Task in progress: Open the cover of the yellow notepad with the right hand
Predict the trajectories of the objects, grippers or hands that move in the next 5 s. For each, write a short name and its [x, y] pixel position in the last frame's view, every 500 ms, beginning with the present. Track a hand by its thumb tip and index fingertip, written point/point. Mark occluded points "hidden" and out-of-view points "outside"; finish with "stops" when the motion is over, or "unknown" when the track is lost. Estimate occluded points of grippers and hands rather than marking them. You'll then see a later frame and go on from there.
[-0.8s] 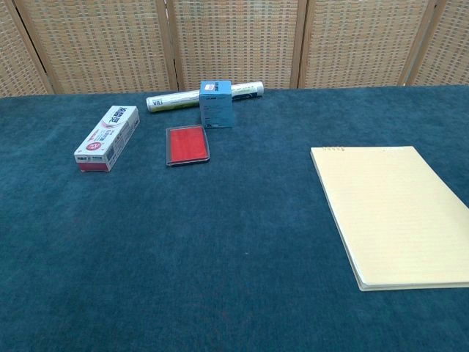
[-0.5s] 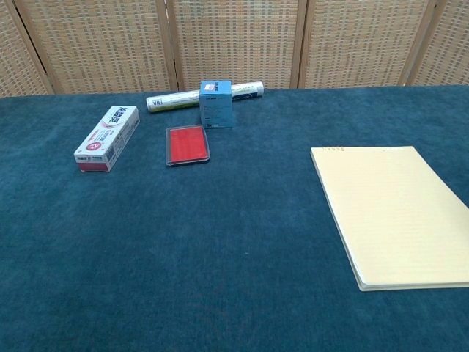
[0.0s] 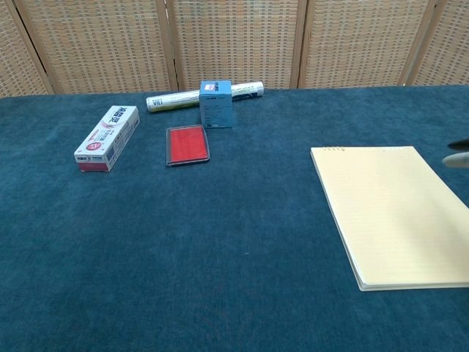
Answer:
yellow notepad: [405, 219] [405, 219] [405, 219] [405, 219] [403, 217] [399, 213] [377, 192] [361, 180] [356, 179] [358, 182] [372, 201]
right robot hand: [468, 227]/[443, 161] [468, 260]/[405, 198] [468, 279]/[421, 218] [468, 281]/[417, 221] [468, 282]/[413, 223] [468, 275]/[408, 219] [441, 216]/[396, 156] [416, 203]/[378, 159] [413, 200]/[401, 182] [416, 200]/[418, 192] [431, 217]/[434, 209]

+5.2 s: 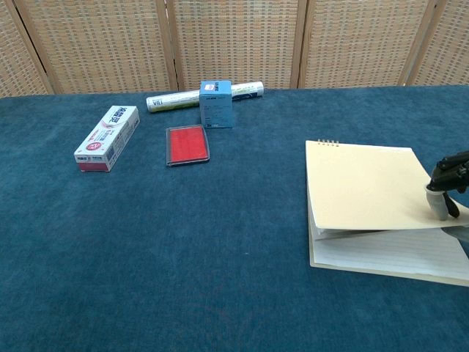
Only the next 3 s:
yellow notepad: [380, 212] [398, 247] [407, 271] [405, 264] [405, 219] [407, 215] [399, 218]
right robot hand: [441, 228]/[443, 219] [468, 267]/[468, 254] outside [466, 185]/[462, 166] [437, 89]/[444, 71] [440, 84]/[454, 67] [452, 121]/[465, 68]

